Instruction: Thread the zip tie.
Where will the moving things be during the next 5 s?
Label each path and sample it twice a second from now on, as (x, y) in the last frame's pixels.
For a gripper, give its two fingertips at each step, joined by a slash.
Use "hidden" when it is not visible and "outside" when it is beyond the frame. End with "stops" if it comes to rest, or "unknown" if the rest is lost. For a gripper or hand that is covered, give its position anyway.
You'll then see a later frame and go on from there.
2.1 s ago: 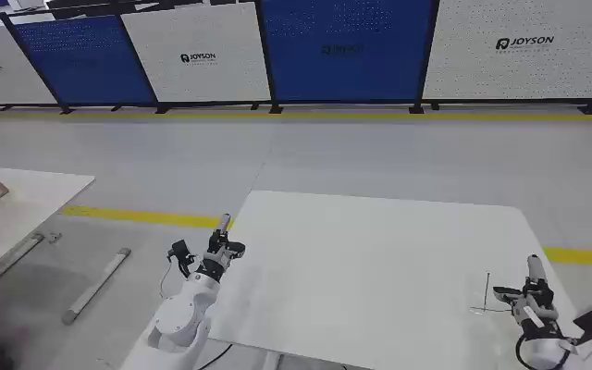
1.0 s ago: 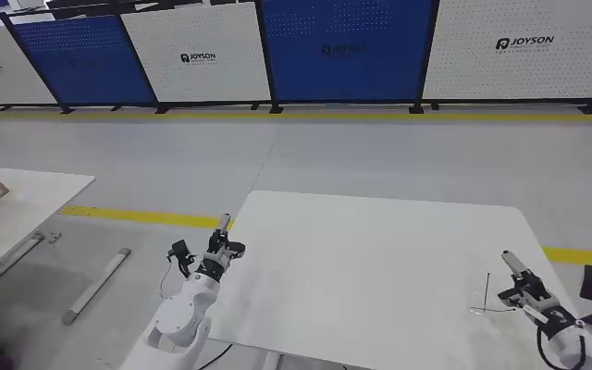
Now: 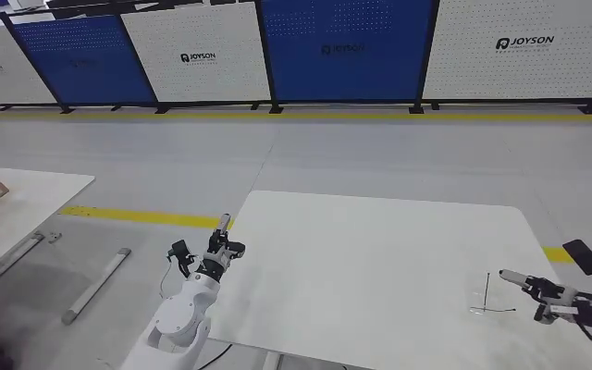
robot's right gripper: (501, 272)/(536, 310) (464, 292)/(498, 308) (465, 292)/(498, 306) (508, 300)/(539, 314) (517, 305)/(551, 322) (499, 298)/(541, 326) (497, 294)/(540, 324) (496, 295)/(539, 325) (507, 309)/(524, 321) (506, 305)/(526, 321) (501, 301)/(526, 320)

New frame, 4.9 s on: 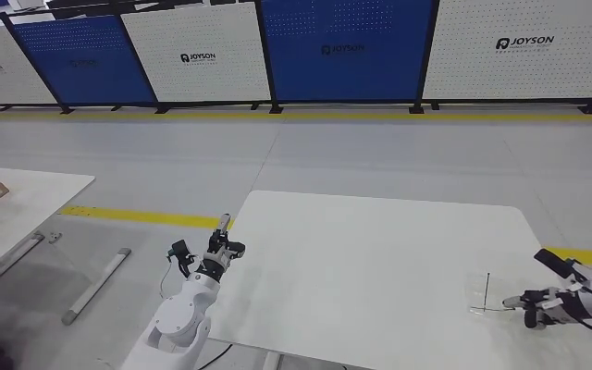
black zip tie: (493, 310) (493, 310) (493, 310) (493, 310) (498, 305) (498, 296) (490, 281) (466, 286) (451, 290) (435, 285) (425, 278)
robot's right gripper: (502, 302)/(526, 320) (505, 304)/(520, 315) (506, 303)/(519, 313) (507, 305)/(516, 311) (514, 305)/(514, 305) (521, 298)/(522, 299) (512, 287)/(512, 287) (478, 292)/(479, 292) (468, 285)/(468, 285) (446, 292)/(446, 292) (447, 282)/(447, 282)

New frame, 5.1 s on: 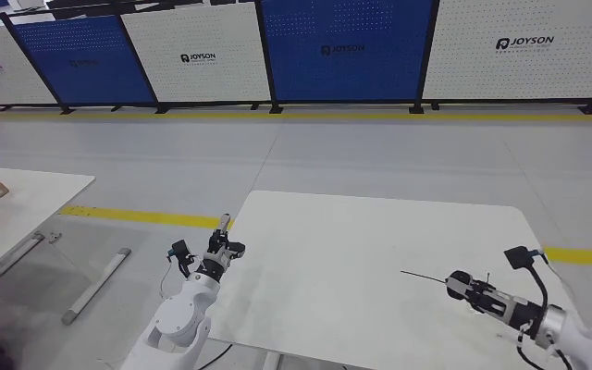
black zip tie: (425, 277) (415, 277) (408, 265) (406, 270) (404, 273) (405, 267) (381, 264) (376, 269) (369, 270) stops
robot's left gripper: (238, 244)/(226, 213) (238, 244)/(226, 213) (238, 244)/(226, 213) (238, 244)/(227, 212) (282, 283)/(288, 246) (289, 280)/(287, 239) (322, 289)/(319, 241) (342, 297)/(334, 244) (350, 294)/(344, 240) (357, 286)/(348, 231) (358, 286)/(348, 231)
robot's right gripper: (444, 280)/(444, 280) (434, 278)/(434, 278) (427, 267)/(427, 266) (422, 275)/(423, 275) (422, 275)/(423, 275) (421, 268)/(422, 268) (393, 264)/(393, 263) (382, 270)/(382, 270) (376, 271)/(376, 270) (376, 271)/(376, 270) (373, 264)/(373, 263)

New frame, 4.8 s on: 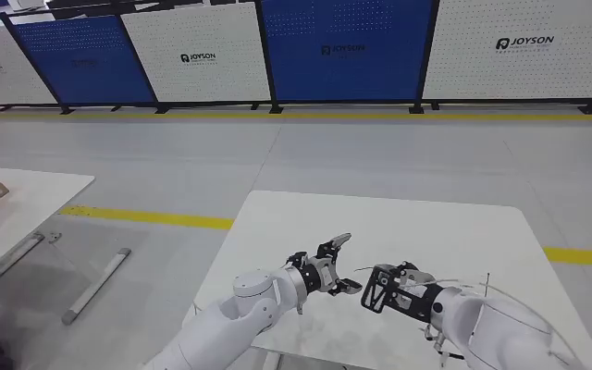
black zip tie: (371, 267) (368, 263) (368, 263) (368, 263) (367, 264) (366, 264) (362, 263) (356, 262) (350, 260) stops
robot's left gripper: (358, 286)/(348, 231) (361, 290)/(350, 233) (363, 286)/(349, 230) (365, 275)/(356, 239) (368, 272)/(362, 247) (368, 259)/(368, 258) (365, 259)/(365, 258) (357, 258)/(357, 258) (350, 255)/(350, 254) (344, 254)/(344, 254) (350, 256)/(350, 256)
robot's right gripper: (376, 269)/(377, 269) (373, 264)/(374, 263) (373, 264)/(374, 263) (373, 264)/(374, 263) (373, 264)/(374, 263) (373, 264)/(374, 263) (371, 284)/(388, 245) (389, 289)/(428, 249) (389, 290)/(425, 254) (395, 287)/(407, 273) (387, 285)/(395, 280)

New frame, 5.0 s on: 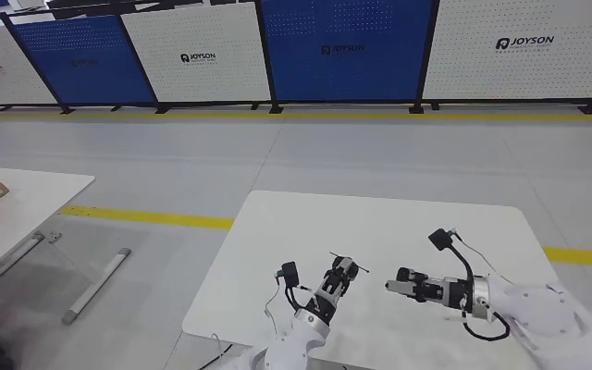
black zip tie: (350, 262) (351, 262) (353, 263) (355, 266) (356, 268) (356, 269) (356, 272) (358, 277) (360, 281) stops
robot's left gripper: (350, 256)/(350, 256) (352, 258)/(352, 258) (352, 258)/(352, 257) (355, 260)/(355, 260) (359, 264)/(359, 264) (357, 263)/(357, 263) (357, 263)/(357, 263) (354, 276)/(360, 257) (349, 276)/(357, 255) (353, 281)/(356, 261) (356, 281)/(359, 268)
robot's right gripper: (387, 285)/(395, 280) (381, 290)/(390, 284) (376, 283)/(383, 282) (376, 281)/(376, 283) (371, 282)/(371, 282) (372, 281)/(372, 283) (371, 281)/(371, 281) (374, 287)/(374, 287) (378, 296)/(378, 296) stops

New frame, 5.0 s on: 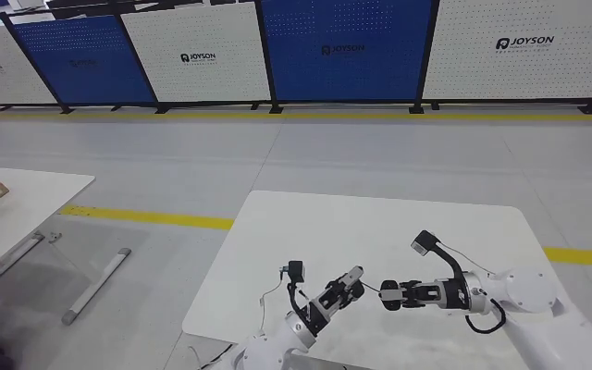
black zip tie: (364, 284) (362, 285) (364, 284) (361, 282) (356, 279) (349, 274) (360, 265) (354, 263) stops
robot's left gripper: (356, 281)/(359, 268) (366, 279)/(366, 279) (364, 285)/(367, 279) (367, 282)/(367, 282) (354, 270)/(354, 270) (352, 270)/(352, 269) (364, 262)/(364, 262) (358, 260)/(358, 260) (358, 260)/(358, 260) stops
robot's right gripper: (378, 296)/(378, 296) (378, 296)/(378, 296) (378, 296)/(378, 296) (378, 296)/(378, 296) (399, 283)/(395, 285) (421, 277)/(417, 283) (421, 277)/(417, 283) (421, 277)/(417, 283) (426, 284)/(428, 287) (415, 283)/(429, 287) (415, 283)/(429, 287)

